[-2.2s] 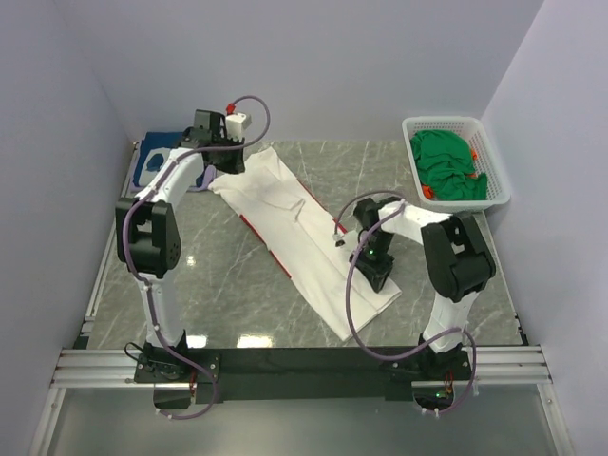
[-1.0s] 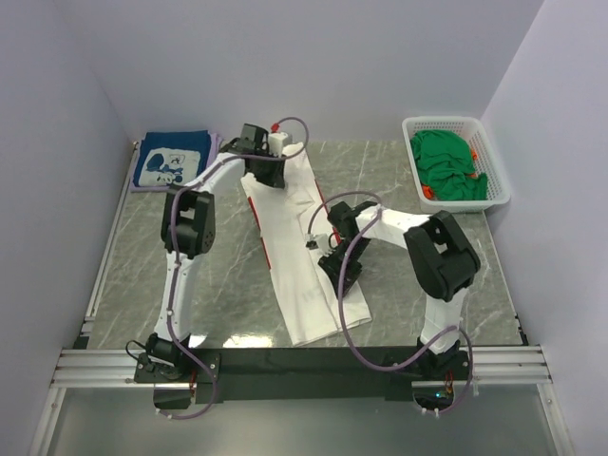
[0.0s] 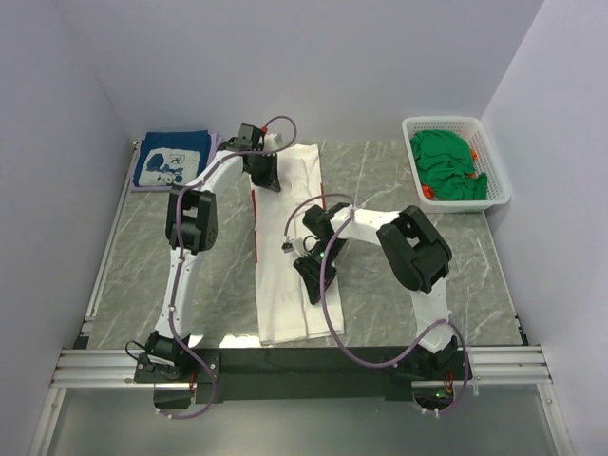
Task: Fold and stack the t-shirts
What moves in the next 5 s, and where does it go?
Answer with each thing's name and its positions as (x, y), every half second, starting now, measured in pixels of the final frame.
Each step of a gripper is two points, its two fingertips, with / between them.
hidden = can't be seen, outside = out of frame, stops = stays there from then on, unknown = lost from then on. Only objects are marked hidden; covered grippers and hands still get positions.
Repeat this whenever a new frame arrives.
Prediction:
white t-shirt with red Coca-Cola print: (295, 245) (295, 235) (295, 235) (295, 235) (295, 235) (295, 235) (295, 235) (295, 236) (293, 218) (292, 210) (291, 203)
robot's left gripper: (279, 189)/(280, 189) (277, 177)/(284, 178) (212, 141)/(240, 161) (232, 270)/(238, 303) (255, 298)/(250, 326) (267, 318)/(261, 337) (271, 322)/(271, 323) (269, 319)/(269, 319) (261, 266)/(261, 266) (261, 222)/(261, 222) (262, 206)/(261, 207)
robot's right gripper: (311, 303)/(314, 301) (310, 281)/(315, 277) (344, 280)/(348, 261) (344, 319)/(339, 298) (340, 324)/(332, 306) (331, 317)/(329, 313) (331, 315)/(331, 315) (332, 316)/(332, 315) (330, 265)/(330, 265) (325, 222)/(325, 222) (322, 211)/(321, 207)

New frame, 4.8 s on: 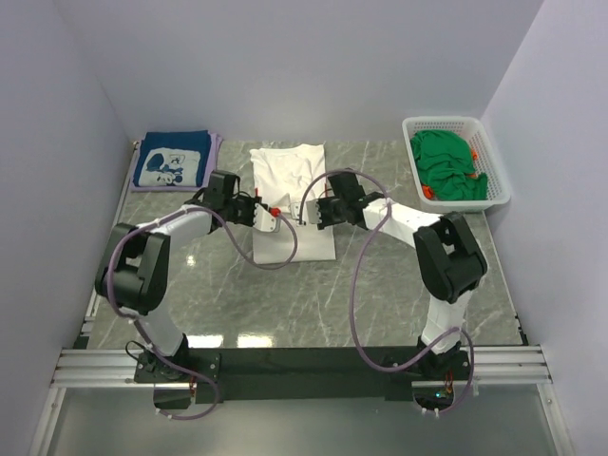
white t-shirt with red Coca-Cola print: (292, 204) (291, 201) (291, 201) (291, 201) (291, 201) (291, 201) (290, 202) (286, 210) (286, 210) (286, 210) (290, 217)
robot's left gripper: (262, 209)/(262, 209) (250, 192)/(251, 204) (250, 218)/(253, 227) (269, 203)/(274, 205) (266, 192)/(270, 190) (254, 191)/(260, 194) (264, 243)/(268, 242) (256, 254)/(261, 255) (249, 262)/(252, 282) (258, 261)/(259, 276) (259, 265)/(259, 265)
robot's right gripper: (322, 211)/(322, 211) (326, 205)/(327, 187) (328, 221)/(329, 215) (305, 206)/(308, 204) (310, 194)/(313, 194) (314, 206)/(319, 204) (315, 247)/(320, 246) (323, 270)/(328, 268) (334, 278)/(336, 260) (327, 263)/(326, 250) (327, 261)/(327, 261)

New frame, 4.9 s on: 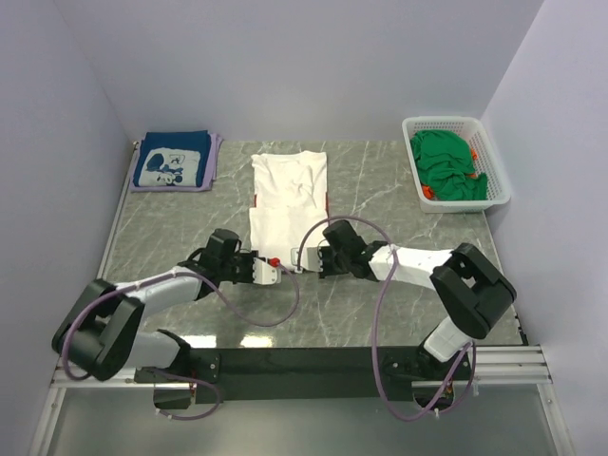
white t-shirt with red Coca-Cola print: (290, 213) (293, 243) (296, 256) (294, 254) (292, 273) (288, 288) stops
robot's left gripper: (259, 265)/(259, 265) (255, 286)/(255, 286) (250, 288)/(250, 288) (257, 223)/(257, 223) (260, 242)/(260, 242) (250, 240)/(253, 246) (278, 246)/(278, 261) (287, 259)/(285, 272) (290, 251)/(288, 263) (291, 255)/(289, 264) (291, 261)/(291, 261)
robot's right gripper: (327, 260)/(327, 260) (333, 279)/(333, 279) (340, 287)/(340, 287) (333, 235)/(333, 235) (331, 250)/(331, 250) (333, 260)/(336, 253) (301, 242)/(305, 240) (290, 253)/(293, 253) (291, 255)/(292, 255) stops

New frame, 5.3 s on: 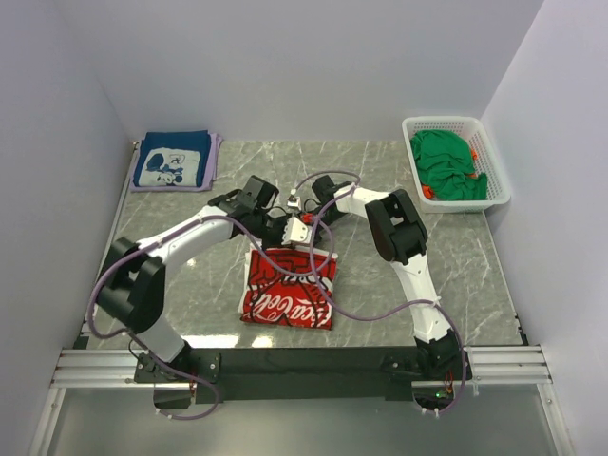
white t-shirt with red Coca-Cola print: (289, 288) (290, 281) (288, 278) (287, 275) (286, 269) (286, 262) (285, 257) (285, 252) (282, 229) stops
robot's left gripper: (294, 247)/(294, 247) (297, 242)/(297, 242) (293, 237)/(293, 237) (290, 234)/(290, 234) (289, 232)/(289, 232) (280, 223)/(280, 226) (261, 198)/(267, 204) (264, 241)/(267, 239) (259, 205)/(263, 204) (267, 246)/(269, 244) (256, 238)/(259, 237)
robot's right gripper: (289, 257)/(289, 257) (289, 257)/(289, 257) (289, 257)/(289, 257) (289, 257)/(289, 258) (294, 246)/(295, 246) (327, 214)/(333, 214) (312, 221)/(315, 221) (304, 236)/(308, 238) (310, 202)/(315, 204) (295, 247)/(299, 250) (300, 248)/(304, 250)

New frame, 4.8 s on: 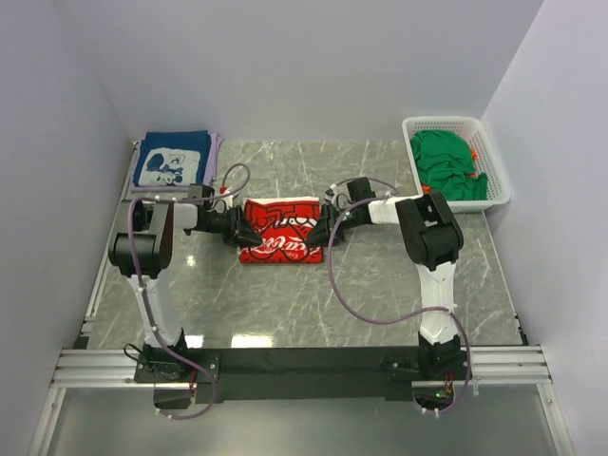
robot's left gripper: (259, 244)/(262, 241) (268, 252)/(270, 250) (256, 260)/(258, 258) (255, 207)/(257, 205) (250, 208)/(253, 204) (175, 159)/(200, 156) (135, 188)/(161, 177) (140, 207)/(166, 194) (152, 223)/(174, 207) (198, 238)/(215, 220) (230, 238)/(244, 217)
robot's right gripper: (306, 244)/(309, 246) (284, 260)/(287, 260) (307, 262)/(309, 263) (296, 199)/(299, 199) (311, 200)/(314, 203) (302, 187)/(311, 186) (249, 255)/(255, 244) (246, 266)/(251, 254) (248, 264)/(249, 261) (254, 249)/(254, 249) (255, 242)/(255, 242)

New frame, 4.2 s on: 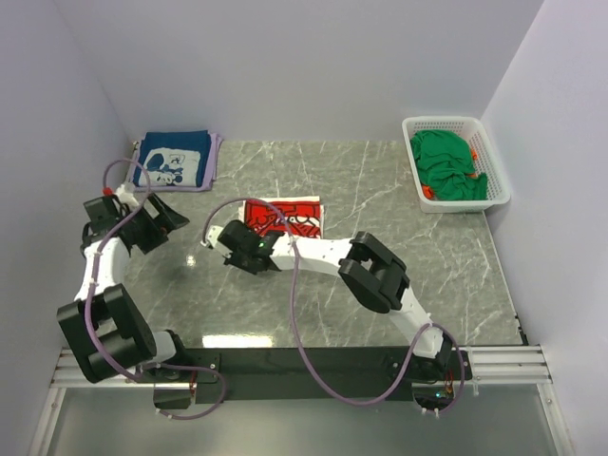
white t-shirt with red Coca-Cola print: (282, 231) (282, 229) (282, 227) (282, 225) (283, 223) (263, 186) (237, 161) (214, 154) (206, 154) (201, 153) (196, 153)
robot's left gripper: (169, 238)/(188, 220) (213, 237)/(229, 218) (239, 234)/(253, 213) (251, 226)/(259, 211) (255, 215)/(259, 209) (247, 169)/(249, 168) (221, 141)/(224, 141) (196, 121)/(200, 122) (195, 121)/(198, 121) (179, 119)/(183, 120) (165, 133)/(168, 134)
robot's right gripper: (250, 261)/(250, 261) (256, 243)/(256, 243) (252, 238)/(252, 238) (246, 229)/(246, 229) (246, 227)/(246, 227) (262, 221)/(281, 204) (290, 206)/(311, 193) (289, 207)/(309, 194) (288, 208)/(309, 195) (288, 213)/(308, 199) (288, 216)/(308, 203)

